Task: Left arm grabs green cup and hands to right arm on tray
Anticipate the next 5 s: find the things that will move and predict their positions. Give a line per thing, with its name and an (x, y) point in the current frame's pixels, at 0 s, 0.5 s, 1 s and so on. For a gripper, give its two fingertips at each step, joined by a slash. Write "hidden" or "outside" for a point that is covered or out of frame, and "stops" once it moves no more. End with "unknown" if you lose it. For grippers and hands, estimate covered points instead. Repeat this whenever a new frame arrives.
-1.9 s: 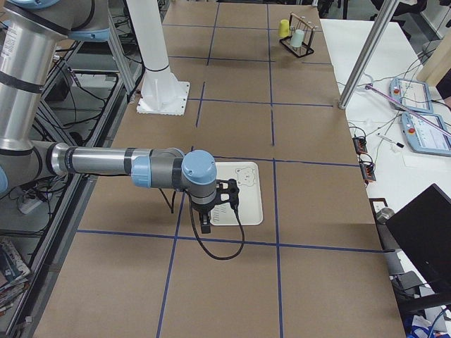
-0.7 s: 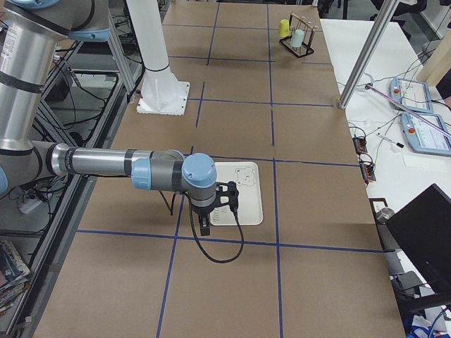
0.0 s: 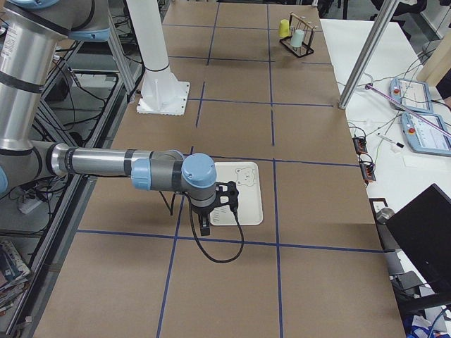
robot's left gripper: outside outside outside/(250, 4) (268, 10)/(268, 15) (285, 20)/(287, 27) (292, 26)/(294, 34) (294, 29)/(298, 36) (294, 32)/(297, 39) (294, 34)/(297, 41) (294, 36)/(296, 42) (295, 28)/(297, 33)
robot's right gripper: (204, 206)/(205, 230) (205, 204)/(207, 228) (208, 201)/(211, 225) stops

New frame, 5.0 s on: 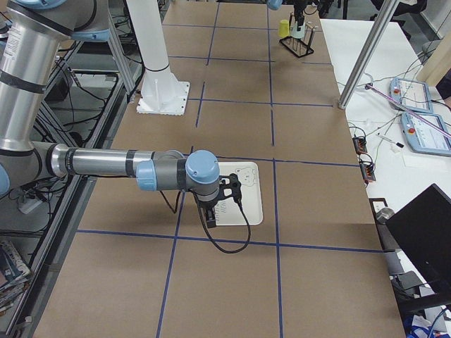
pale green cup: (299, 30) (294, 23) (287, 23) (279, 35) (270, 47) (260, 48) (251, 49) (242, 49) (231, 46) (221, 44) (218, 44)
robot's left gripper: (295, 28)/(297, 33) (290, 17)/(292, 22) (283, 19)/(286, 24) (269, 38)/(273, 42) (266, 46)/(270, 48) (262, 51)/(266, 49) (249, 53)/(252, 48) (238, 51)/(240, 44) (225, 49)/(228, 40) (215, 47)/(219, 37) (210, 48)/(214, 37)
robot's right gripper: (207, 199)/(211, 222) (207, 198)/(211, 222) (214, 184)/(217, 206) (233, 156)/(238, 177) (245, 124)/(248, 143) (239, 91)/(239, 110) (231, 71)/(230, 90) (222, 50)/(219, 68) (221, 41)/(216, 58) (219, 36)/(215, 53) (218, 33)/(214, 50)

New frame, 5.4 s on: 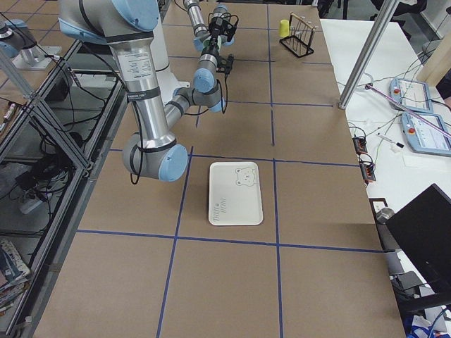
pale green cup: (216, 44) (216, 44) (216, 44) (220, 45) (229, 49) (238, 60) (249, 92) (253, 121) (251, 150) (250, 176) (243, 180)
robot's left gripper: (209, 48)/(214, 37) (210, 48)/(215, 37) (211, 48)/(216, 36) (213, 49)/(219, 33) (214, 51)/(220, 35) (215, 51)/(221, 36) (223, 58)/(228, 43) (240, 66)/(244, 57) (252, 70)/(256, 66) (258, 65)/(262, 66) (255, 48)/(256, 55)
robot's right gripper: (216, 32)/(212, 49) (215, 33)/(211, 47) (214, 41)/(213, 43) (214, 41)/(213, 43) (222, 38)/(222, 39) (234, 56)/(234, 57) (247, 92)/(247, 93) (263, 119)/(262, 120) (258, 153)/(258, 154) (244, 174)/(244, 175) (233, 178)/(233, 178)

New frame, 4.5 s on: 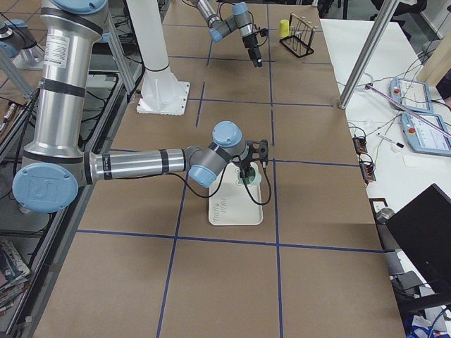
pale green cup: (250, 175) (244, 180) (237, 185) (231, 189) (233, 188) (235, 187) stops
robot's left gripper: (258, 66)/(262, 67) (256, 50)/(257, 57) (251, 39)/(251, 47) (251, 38)/(250, 46) (251, 38)/(250, 46) (251, 38)/(250, 46) (250, 38)/(250, 46) (250, 37)/(250, 45) (249, 34)/(248, 42) (251, 22)/(248, 30) (253, 6)/(250, 13)
robot's right gripper: (245, 173)/(245, 174) (234, 178)/(234, 179) (230, 179)/(230, 179) (228, 182)/(228, 182) (235, 177)/(236, 178) (236, 178)/(236, 179) (234, 177)/(234, 181) (235, 166)/(237, 180) (240, 154)/(243, 171) (235, 169)/(238, 188) (226, 181)/(229, 202)

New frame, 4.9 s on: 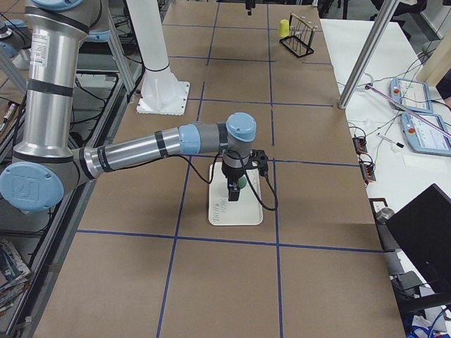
robot's left gripper: (253, 10)/(249, 17) (251, 1)/(247, 6) outside/(247, 2) outside outside outside outside outside outside stops
robot's right gripper: (228, 179)/(231, 200) (223, 181)/(226, 203) (216, 188)/(218, 211) (217, 192)/(219, 215) stops

